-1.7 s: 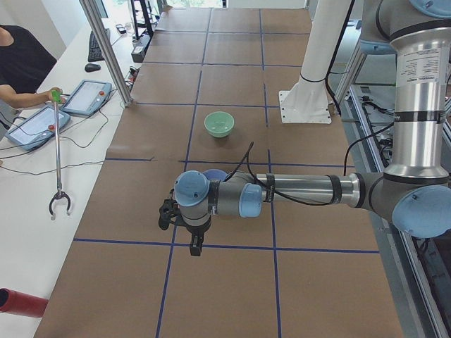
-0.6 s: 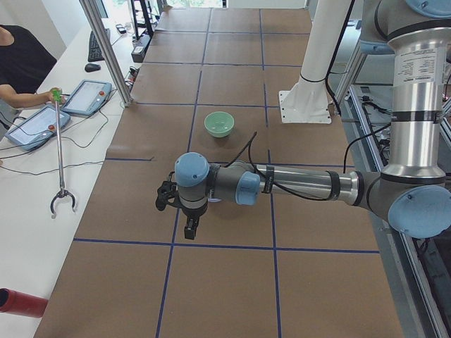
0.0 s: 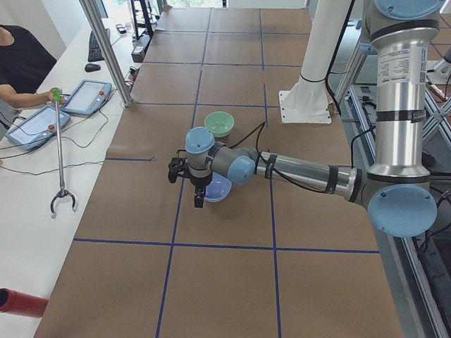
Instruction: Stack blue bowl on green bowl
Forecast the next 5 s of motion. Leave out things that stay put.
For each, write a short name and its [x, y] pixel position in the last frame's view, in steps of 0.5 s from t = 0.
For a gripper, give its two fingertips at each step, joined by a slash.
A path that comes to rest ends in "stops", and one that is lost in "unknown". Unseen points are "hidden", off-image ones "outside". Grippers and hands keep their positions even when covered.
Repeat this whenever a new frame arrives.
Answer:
blue bowl: [215, 185] [214, 185] [213, 186] [213, 185] [211, 180] [208, 172] [196, 151] [198, 135] [207, 122] [214, 111] [216, 115]
robot's left gripper: [200, 206]/[203, 186] [206, 209]/[208, 190] [211, 210]/[213, 192] [212, 206]/[213, 198] [210, 201]/[211, 200] [201, 188]/[201, 187] [188, 170]/[188, 169] [200, 140]/[200, 139] [210, 126]/[210, 125] [218, 124]/[218, 124] [221, 127]/[221, 126]

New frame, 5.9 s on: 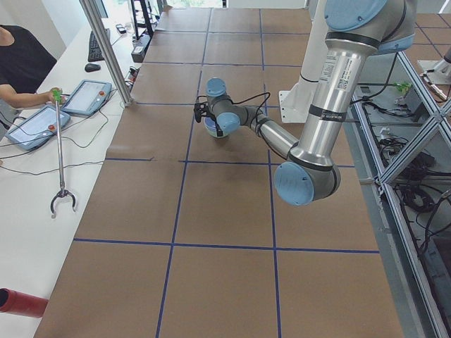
robot's left gripper: [220, 136]/[219, 123] [211, 132]/[213, 116] [191, 136]/[198, 121] [174, 175]/[185, 159] [178, 232]/[188, 209] [194, 247]/[201, 222] [200, 251]/[206, 225] stops

